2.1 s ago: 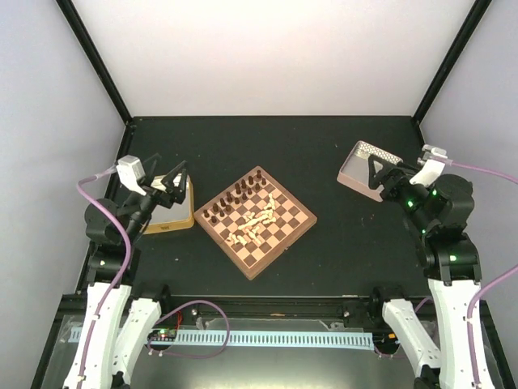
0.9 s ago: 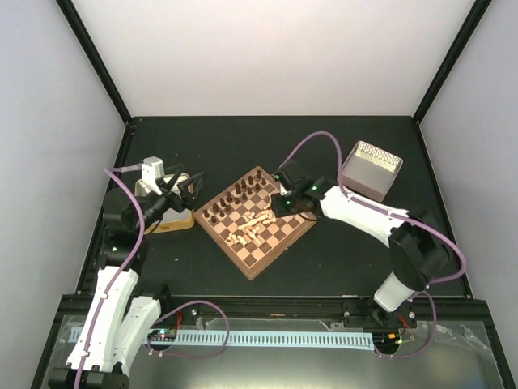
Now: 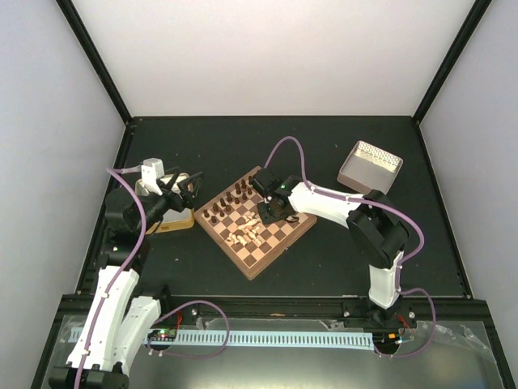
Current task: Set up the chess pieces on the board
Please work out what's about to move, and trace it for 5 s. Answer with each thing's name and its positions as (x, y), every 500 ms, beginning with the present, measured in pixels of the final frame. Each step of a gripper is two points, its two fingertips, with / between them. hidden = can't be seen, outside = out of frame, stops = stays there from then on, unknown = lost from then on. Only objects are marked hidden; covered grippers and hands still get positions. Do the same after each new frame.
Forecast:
light wooden pawn: hidden (270, 228) (270, 240) (270, 245) hidden hidden hidden hidden (264, 227) stops
left gripper: (180, 167)/(202, 173) (179, 168)/(202, 173) (179, 168)/(202, 173) (179, 168)/(202, 173) (179, 168)/(202, 173) (179, 168)/(202, 173) (190, 174)/(208, 179) (216, 187)/(222, 193) (243, 203)/(241, 209) (258, 217)/(257, 221) (266, 221)/(265, 224)
right gripper: (266, 219)/(264, 211) (273, 212)/(271, 207) (290, 214)/(287, 209) (292, 216)/(289, 210) (284, 230)/(280, 223) (275, 243)/(270, 236) (270, 245)/(266, 240) (268, 238)/(265, 233) (265, 231)/(264, 227) stops

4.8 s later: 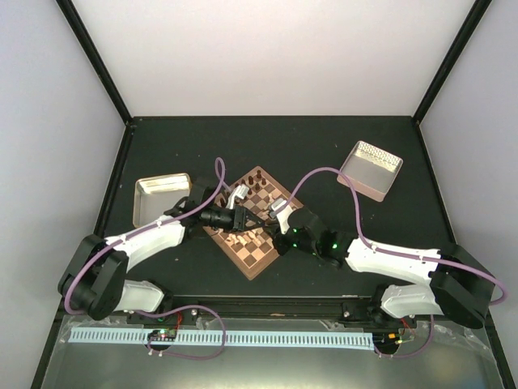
light wooden pawn: (265, 225) (266, 223) (268, 196) hidden hidden hidden hidden hidden (287, 227) stops
left gripper: (265, 223)/(265, 226) (266, 219)/(265, 222) (266, 192)/(265, 196) (282, 221)/(279, 226) (288, 227)/(284, 232) (290, 229)/(286, 233) (291, 228)/(285, 234) (292, 226)/(286, 233) (249, 188)/(246, 199) (225, 179)/(223, 197) (226, 181)/(223, 198)
right gripper: (265, 229)/(265, 225) (265, 229)/(267, 223) (293, 222)/(291, 210) (318, 226)/(322, 212) (320, 228)/(324, 214) (319, 229)/(323, 215) (319, 230)/(323, 216) (316, 230)/(318, 215) (290, 212)/(290, 201) (267, 205)/(265, 196) (267, 203)/(265, 195)

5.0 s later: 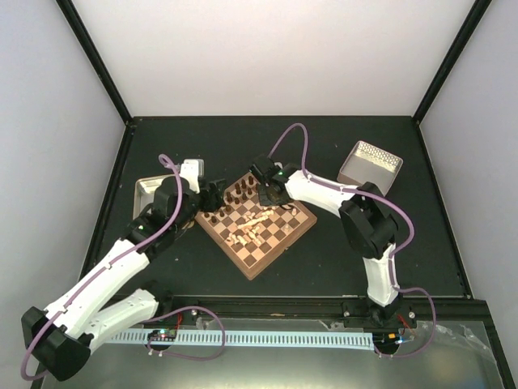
left gripper: (226, 182)/(223, 198) (227, 183)/(224, 198) (230, 185)/(227, 200) (233, 189)/(230, 201) (238, 192)/(234, 202) (245, 193)/(241, 202) (248, 197)/(243, 206) stops
right gripper: (267, 203)/(265, 195) (268, 203)/(266, 197) (269, 203)/(267, 198) (270, 204)/(269, 199) (268, 206)/(267, 201) (253, 206)/(253, 202) (243, 209)/(245, 205) (244, 214)/(246, 210) (247, 220)/(249, 214) (250, 222)/(253, 215) (247, 219)/(253, 209)

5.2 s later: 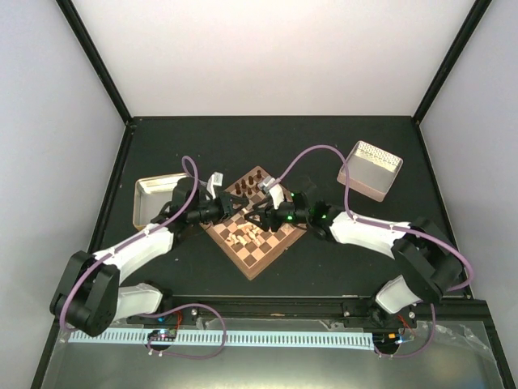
light wooden chess piece: (245, 211) (244, 211) (244, 213) (250, 214) (268, 209) hidden hidden hidden hidden (302, 215) (302, 215)
left gripper: (248, 200)/(244, 208) (249, 201)/(245, 209) (252, 204)/(246, 212) (255, 207)/(252, 212) (276, 203)/(274, 207) (304, 206)/(300, 211) (307, 217)/(303, 222) (309, 215)/(303, 223) (300, 200)/(295, 209) (292, 185)/(286, 196) (269, 184)/(264, 196)
right gripper: (244, 218)/(253, 207) (243, 216)/(246, 211) (244, 218)/(247, 212) (252, 221)/(256, 212) (292, 219)/(290, 208) (336, 220)/(339, 206) (339, 223)/(343, 209) (338, 224)/(342, 210) (332, 219)/(335, 205) (327, 214)/(327, 201) (305, 212)/(305, 200)

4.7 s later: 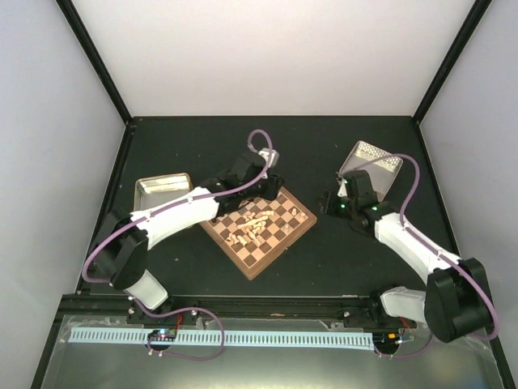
light wooden chess piece: (267, 212) (267, 212) (267, 212) hidden hidden (270, 197) (266, 198) (266, 200) (273, 205) (279, 208) hidden
left gripper: (283, 181)/(278, 193) (260, 186)/(255, 198) (237, 191)/(233, 203) (237, 191)/(233, 203) (238, 191)/(234, 202) (248, 190)/(244, 200) (264, 193)/(260, 199) (268, 196)/(265, 200) (275, 200)/(272, 203) (290, 211)/(287, 215) (299, 222)/(295, 227)
right gripper: (321, 210)/(321, 197) (296, 213)/(294, 203) (271, 216)/(267, 208) (270, 216)/(266, 209) (271, 217)/(268, 211) (272, 209)/(270, 205) (266, 205)/(266, 201) (262, 206)/(267, 201) (280, 207)/(283, 197) (316, 210)/(318, 195) (335, 214)/(340, 199)

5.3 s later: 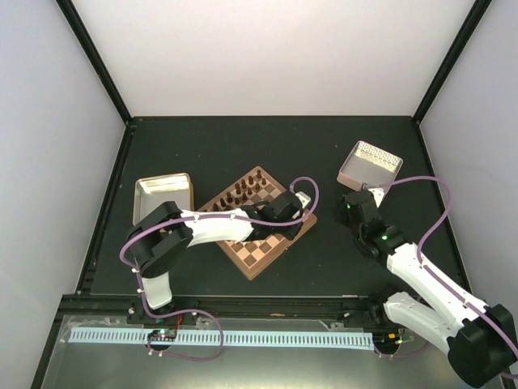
light wooden chess piece: (254, 238) (254, 238) (254, 238) (254, 238) (254, 238) hidden hidden hidden (251, 221) stops
left gripper: (298, 224)/(294, 229) (298, 224)/(294, 229) (298, 219)/(291, 227) (279, 192)/(274, 203) (231, 190)/(229, 203) (223, 190)/(223, 205) (216, 190)/(219, 206) (216, 193)/(218, 209) (233, 201)/(230, 213) (246, 209)/(243, 215) (247, 211)/(244, 216)
right gripper: (337, 216)/(342, 200) (336, 216)/(341, 200) (334, 215)/(338, 199) (316, 210)/(316, 195) (267, 217)/(264, 207) (261, 228)/(258, 219) (257, 237)/(253, 230) (256, 238)/(253, 233) (256, 228)/(255, 224) (251, 225)/(253, 220) (249, 227)/(251, 222)

